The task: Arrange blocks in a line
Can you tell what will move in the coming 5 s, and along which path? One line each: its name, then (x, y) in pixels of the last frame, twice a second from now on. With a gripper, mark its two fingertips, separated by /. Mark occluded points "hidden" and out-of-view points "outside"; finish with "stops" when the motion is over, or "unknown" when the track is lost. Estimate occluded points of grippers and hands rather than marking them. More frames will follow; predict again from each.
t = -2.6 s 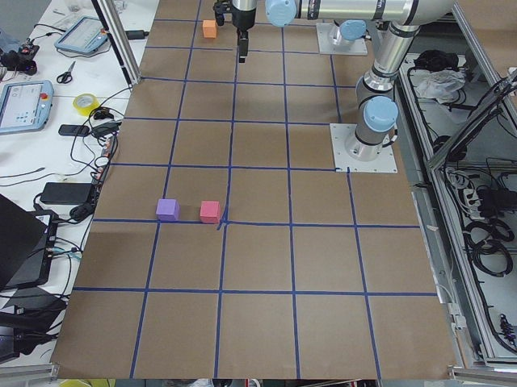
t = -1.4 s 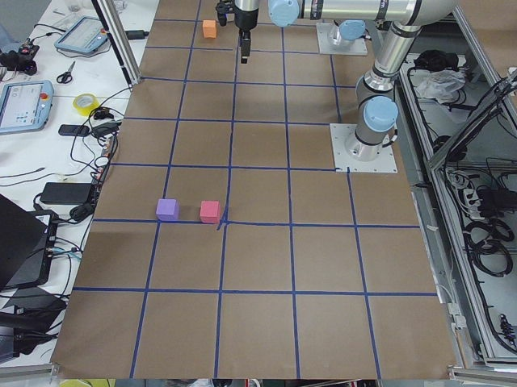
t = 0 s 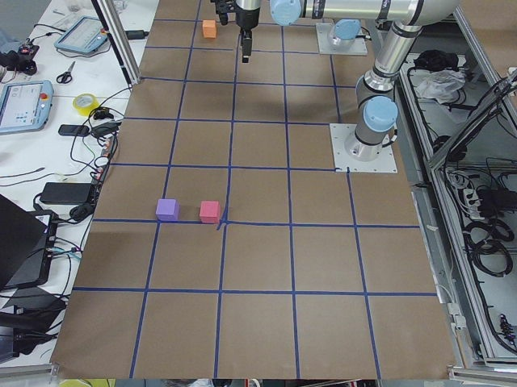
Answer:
orange block: (209, 29) (209, 29) (208, 28) (206, 28) (205, 31) (205, 56) (205, 81) stops
robot's left gripper: (245, 63)/(243, 48) (245, 63)/(243, 48) (245, 63)/(243, 48) (245, 63)/(243, 48) (245, 63)/(243, 48) (244, 63)/(242, 48) (244, 64)/(242, 48) (244, 64)/(242, 48) (244, 66)/(242, 51) (228, 75)/(228, 60) (213, 86)/(217, 72)
robot's right gripper: (219, 13)/(214, 3) (208, 27)/(206, 16) (205, 32)/(205, 21) (204, 31)/(204, 24) (199, 33)/(199, 26) (198, 58)/(199, 51) (199, 83)/(200, 76) (201, 85)/(203, 77) (203, 62)/(205, 49) (209, 41)/(212, 29) (237, 10)/outside

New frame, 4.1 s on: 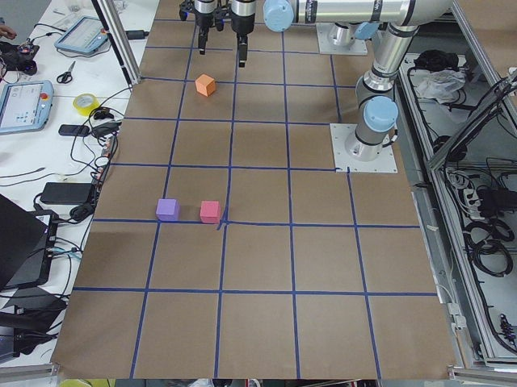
orange block: (205, 85) (205, 85) (205, 85) (205, 85) (205, 85) (205, 85) (206, 85) (206, 85) (205, 91) (197, 108) (190, 126)
robot's left gripper: (242, 67)/(241, 52) (222, 78)/(223, 64) (212, 87)/(218, 74) (209, 86)/(220, 75) (205, 85)/(217, 75) (203, 88)/(216, 79) (201, 90)/(214, 81) (201, 90)/(213, 82) (203, 90)/(211, 85) (193, 97)/(199, 90) (187, 124)/(190, 115)
robot's right gripper: (203, 56)/(206, 44) (212, 34)/(216, 21) (245, 3)/outside outside outside outside outside outside outside stops

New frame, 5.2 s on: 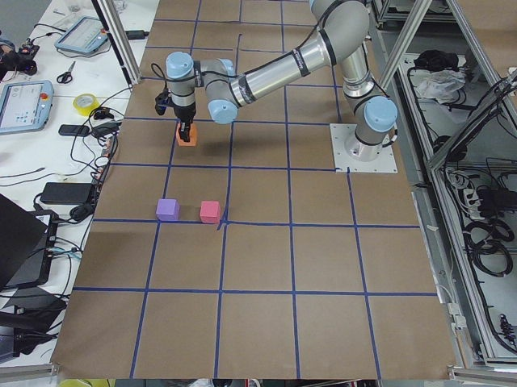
orange block: (187, 135) (188, 156) (189, 177) (183, 200) (184, 202) (185, 204) (186, 207) stops
robot's left gripper: (187, 139)/(190, 129) (191, 172)/(193, 161) (189, 197)/(190, 185) (183, 208)/(186, 195) (184, 210)/(186, 197) (186, 211)/(188, 199) (186, 214)/(189, 201) (185, 217)/(188, 204) stops

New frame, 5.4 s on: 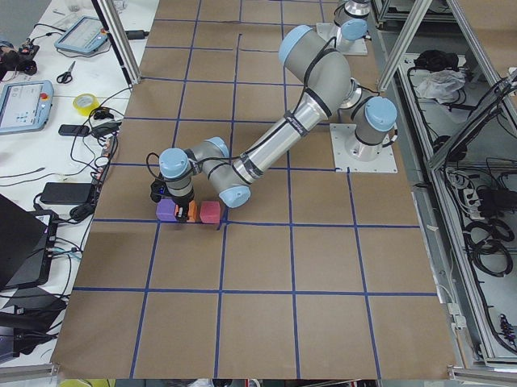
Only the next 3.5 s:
robot's left gripper: (186, 219)/(189, 206) (185, 220)/(189, 199) (188, 198)/(193, 176) (208, 148)/(212, 126) (229, 119)/(232, 97) (227, 79)/(228, 61) (232, 55)/(231, 38) (237, 55)/(235, 38)

